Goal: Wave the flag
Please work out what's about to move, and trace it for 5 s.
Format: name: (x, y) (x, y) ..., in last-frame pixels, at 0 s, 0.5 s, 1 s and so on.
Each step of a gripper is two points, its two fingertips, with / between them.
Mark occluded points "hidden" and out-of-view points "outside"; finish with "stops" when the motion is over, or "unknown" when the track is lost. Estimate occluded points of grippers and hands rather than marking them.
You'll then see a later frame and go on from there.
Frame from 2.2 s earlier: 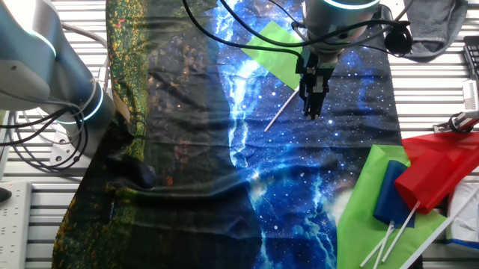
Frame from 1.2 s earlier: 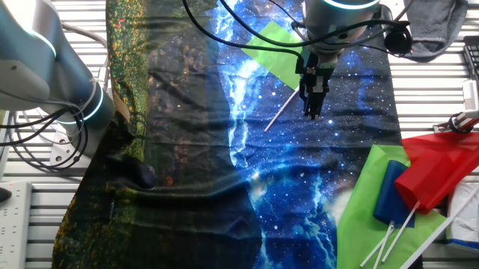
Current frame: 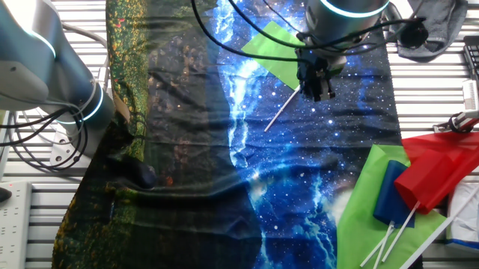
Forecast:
gripper: (301, 89)/(306, 102) (304, 93)/(304, 94) (304, 91)/(304, 91) (306, 91)/(306, 91) (305, 91)/(305, 91) (305, 92)/(305, 92) (305, 92)/(305, 92) (305, 92)/(305, 92) (305, 92)/(305, 92) (293, 91)/(293, 91) (289, 92)/(293, 95)

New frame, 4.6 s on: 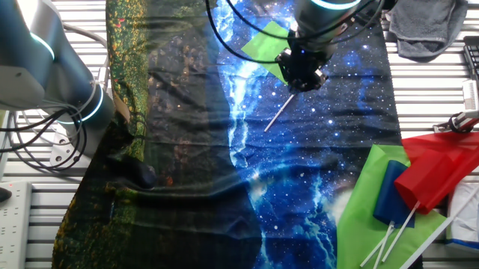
gripper: (293, 92)/(293, 92) (286, 94)/(292, 98) (283, 94)/(289, 98) (283, 94)/(289, 98) (283, 94)/(288, 98) (283, 94)/(288, 98) (283, 94)/(288, 98) (283, 101)/(288, 106) (280, 104)/(285, 108) (277, 106)/(282, 111) (276, 107)/(282, 111)

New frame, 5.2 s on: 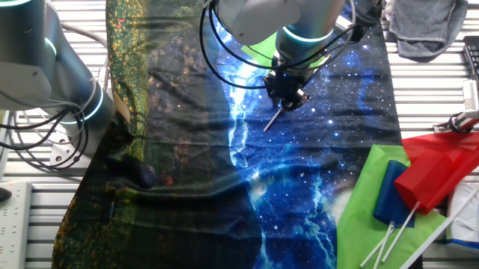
small green flag with white stick: (285, 63) (287, 62) (291, 58) (296, 53) (299, 49) (299, 49) (302, 52) (312, 56) (320, 58) (326, 56) (332, 54)
gripper: (277, 107)/(282, 111) (280, 109)/(280, 109) (285, 101)/(286, 101) (282, 84)/(283, 85) (280, 73)/(281, 74) (280, 73)/(281, 74) (280, 73)/(281, 74) (281, 73)/(282, 74) (281, 73)/(282, 74) (285, 71)/(286, 71) (288, 53)/(288, 54)

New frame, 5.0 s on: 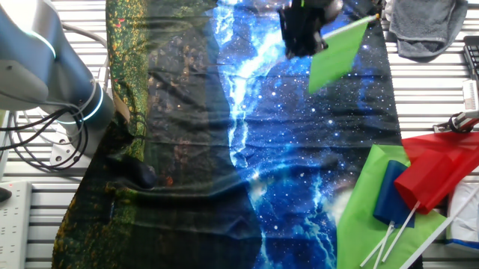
small green flag with white stick: (332, 54) (333, 45) (335, 29) (332, 6) hidden hidden (329, 50) (334, 68) (330, 51) (313, 6) hidden
gripper: (288, 53)/(288, 54) (284, 30)/(285, 31) (287, 8)/(288, 9) outside outside (284, 15)/(285, 16) (284, 45)/(284, 46) (288, 54)/(288, 55) (280, 35)/(280, 36) outside outside

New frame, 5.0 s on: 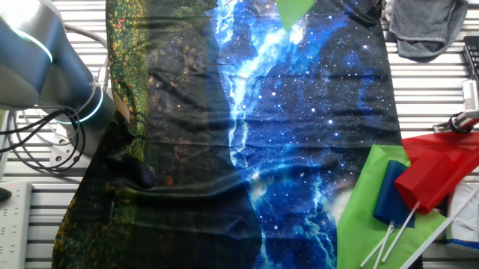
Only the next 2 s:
small green flag with white stick: hidden (289, 2) (290, 35) (309, 57) (322, 61)
gripper: outside outside (246, 28)/(246, 29) (259, 42)/(259, 43) (266, 54)/(266, 55)

